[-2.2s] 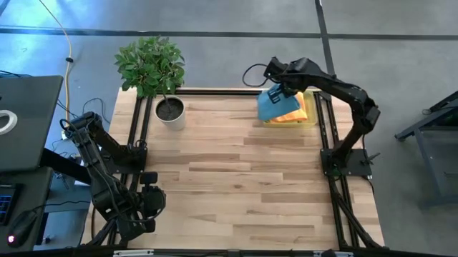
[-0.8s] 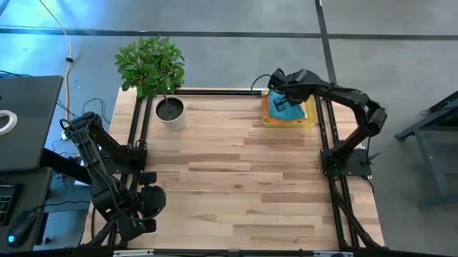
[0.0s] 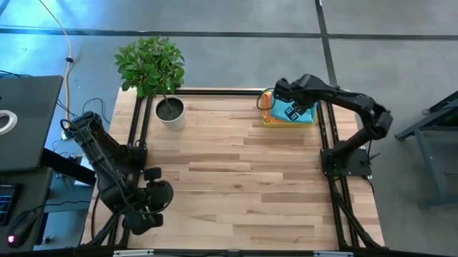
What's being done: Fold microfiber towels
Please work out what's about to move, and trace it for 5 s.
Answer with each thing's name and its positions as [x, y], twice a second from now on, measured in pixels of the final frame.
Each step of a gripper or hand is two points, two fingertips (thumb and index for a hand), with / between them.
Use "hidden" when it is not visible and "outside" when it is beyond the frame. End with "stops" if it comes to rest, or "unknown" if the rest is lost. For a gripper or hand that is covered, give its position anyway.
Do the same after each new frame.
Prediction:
robot's left gripper: [169, 193]/[169, 200] [165, 182]/[165, 188] [166, 172]/[167, 178] [167, 171]/[168, 178] [167, 171]/[168, 178] [178, 181]/[178, 187] [202, 179]/[202, 185] [201, 143]/[202, 148] [185, 134]/[188, 139] [180, 129]/[182, 133] [175, 125]/[178, 129]
robot's right gripper: [305, 106]/[311, 101] [294, 128]/[300, 123] [283, 140]/[286, 134] [279, 142]/[282, 136] [279, 152]/[281, 146] stops

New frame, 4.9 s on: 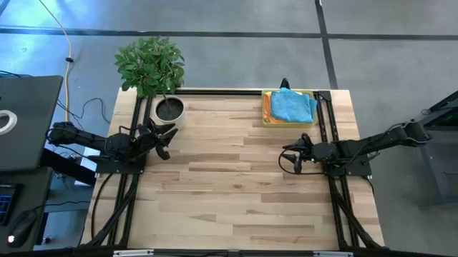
human hand: outside outside outside outside outside outside outside outside outside [0, 246]/[3, 233] [1, 235]/[10, 223]
robot's right gripper: [280, 154]/[282, 148] [280, 154]/[282, 148] [281, 153]/[282, 146] [283, 149]/[284, 143] [287, 133]/[289, 128] [296, 113]/[300, 111] stops

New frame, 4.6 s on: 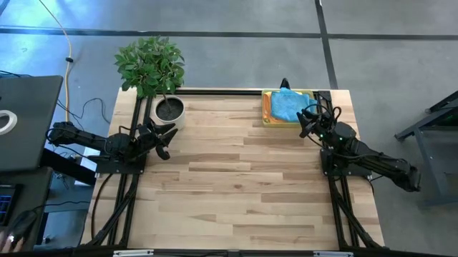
human hand: [0, 246]/[3, 233] [1, 233]/[12, 220] [2, 228]/[17, 216] stops

